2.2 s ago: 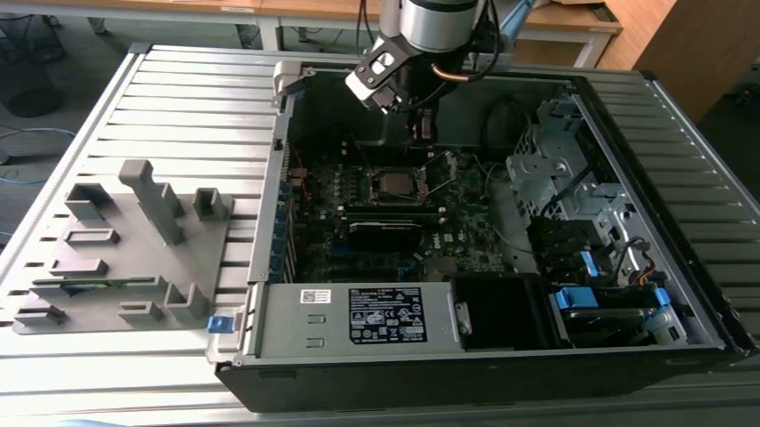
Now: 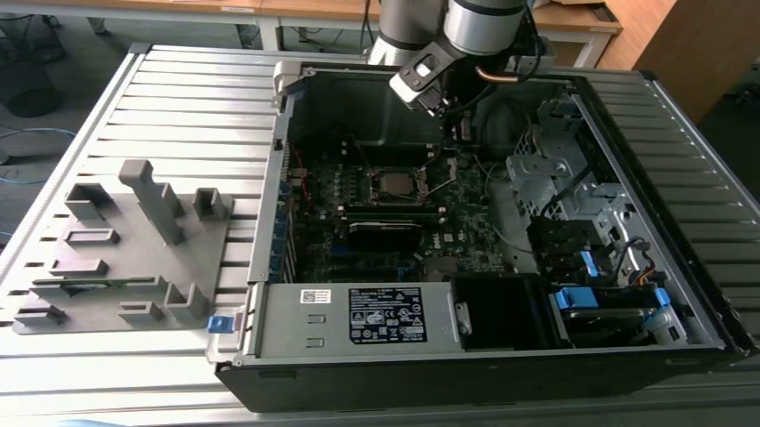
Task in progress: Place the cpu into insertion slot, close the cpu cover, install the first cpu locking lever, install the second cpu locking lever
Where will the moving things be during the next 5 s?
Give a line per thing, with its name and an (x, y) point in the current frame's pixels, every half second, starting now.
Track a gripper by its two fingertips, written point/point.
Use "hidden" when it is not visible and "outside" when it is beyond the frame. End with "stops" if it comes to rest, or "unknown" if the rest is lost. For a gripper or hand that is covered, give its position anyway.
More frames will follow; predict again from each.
gripper: (447, 156)/(447, 156) (454, 156)/(454, 156) (461, 156)/(461, 156) (468, 156)/(468, 156) (472, 156)/(472, 156) (473, 159)/(473, 159) (471, 162)/(471, 162) stops

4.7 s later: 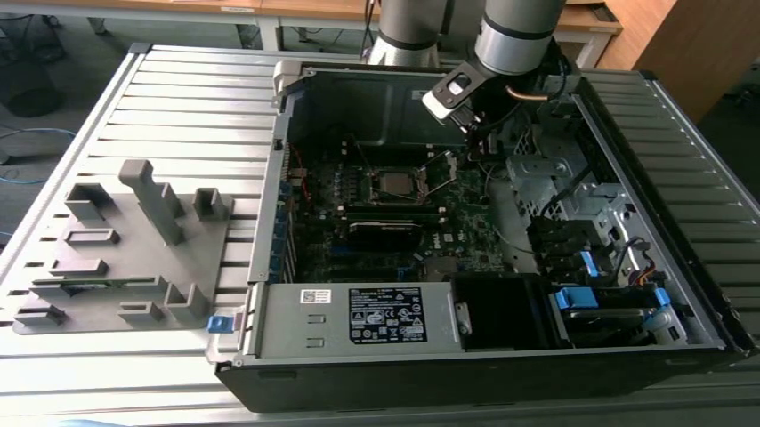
metal CPU socket cover: (438, 173) (438, 173) (437, 172) (435, 170) (433, 168) (420, 167) (408, 168) (397, 180) stops
gripper: (470, 166)/(470, 166) (470, 166)/(470, 166) (470, 166)/(470, 166) (465, 166)/(465, 166) (453, 167)/(453, 166) (440, 167)/(440, 167) (426, 168)/(426, 167) (420, 168)/(420, 167) (414, 168)/(414, 168) stops

